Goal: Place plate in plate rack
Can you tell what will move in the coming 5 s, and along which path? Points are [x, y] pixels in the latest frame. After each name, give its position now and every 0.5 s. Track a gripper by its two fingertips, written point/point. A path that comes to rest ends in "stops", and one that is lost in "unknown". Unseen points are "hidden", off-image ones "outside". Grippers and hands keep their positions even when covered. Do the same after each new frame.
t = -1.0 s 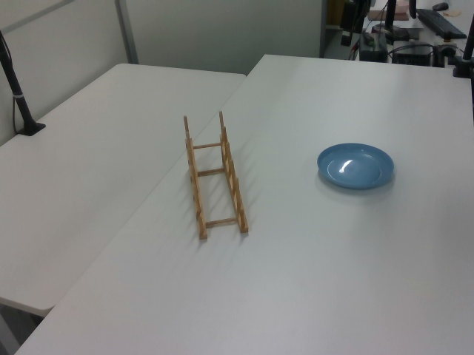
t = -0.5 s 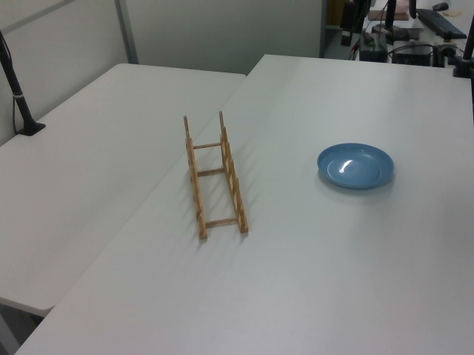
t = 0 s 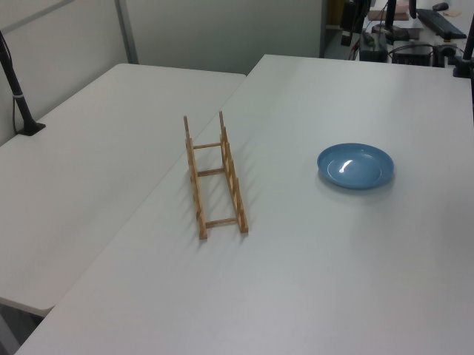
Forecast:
blue plate: [355, 166] [355, 166] [355, 166] [355, 166] [355, 166] [355, 166] [353, 165] [343, 162] [334, 158] [315, 112] [280, 68]
black robot gripper: [345, 44]/[356, 33] [345, 44]/[356, 33] [351, 47]/[358, 35] [357, 64]/[359, 51] [354, 106]/[354, 90] [349, 134]/[349, 118] [346, 144]/[345, 132] [344, 148]/[342, 141] [336, 138]/[335, 132] [323, 87]/[323, 82] [300, 45]/[298, 40]

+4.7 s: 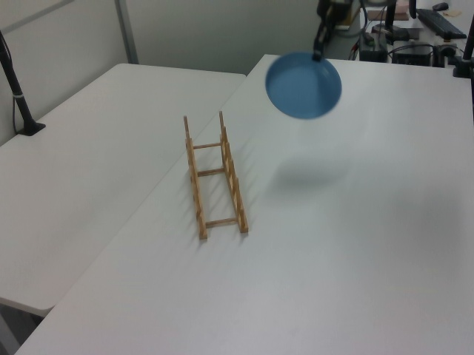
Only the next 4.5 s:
blue plate: [303, 85] [260, 53] [222, 57] [206, 84] [205, 106] [206, 116] stops
black robot gripper: [316, 61]/[316, 55] [285, 32]/[282, 26] [254, 49]/[250, 43] [238, 84]/[235, 77] [234, 106]/[232, 97] [229, 103]/[226, 91] [232, 72]/[228, 60] [277, 41]/[271, 25] [337, 31]/[340, 15] [359, 27]/[378, 17]

